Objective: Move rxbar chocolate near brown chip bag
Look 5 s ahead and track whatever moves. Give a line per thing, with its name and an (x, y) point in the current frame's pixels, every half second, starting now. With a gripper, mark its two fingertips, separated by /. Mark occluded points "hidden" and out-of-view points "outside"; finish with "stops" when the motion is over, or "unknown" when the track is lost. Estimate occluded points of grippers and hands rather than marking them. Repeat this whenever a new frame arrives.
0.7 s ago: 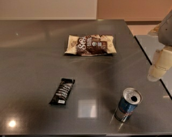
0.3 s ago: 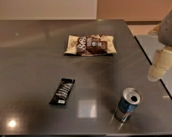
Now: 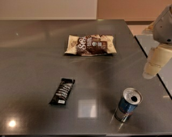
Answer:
black chocolate RXBAR: (63, 92) (63, 92) (63, 92) (63, 92) (63, 92) (63, 92) (63, 92) (63, 92) (63, 91) (64, 91) (65, 89)
robot gripper with cream fingers: (147, 77)/(143, 32) (127, 72)/(124, 31) (109, 74)/(106, 35) (94, 82)/(92, 42) (85, 92)/(83, 51) (77, 97)/(73, 57) (72, 100)/(68, 61) (69, 102)/(66, 66) (67, 100)/(65, 74) (67, 97)/(66, 80) (70, 89)/(70, 79)

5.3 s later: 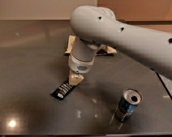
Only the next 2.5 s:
black chocolate RXBAR: (66, 88) (77, 79) (87, 70) (94, 64) (98, 60) (99, 59)
robot gripper with cream fingers: (73, 84)/(72, 79) (83, 74)/(82, 71) (93, 66)/(92, 63) (99, 59)/(99, 57) (103, 56)/(102, 54) (104, 55)/(104, 52)

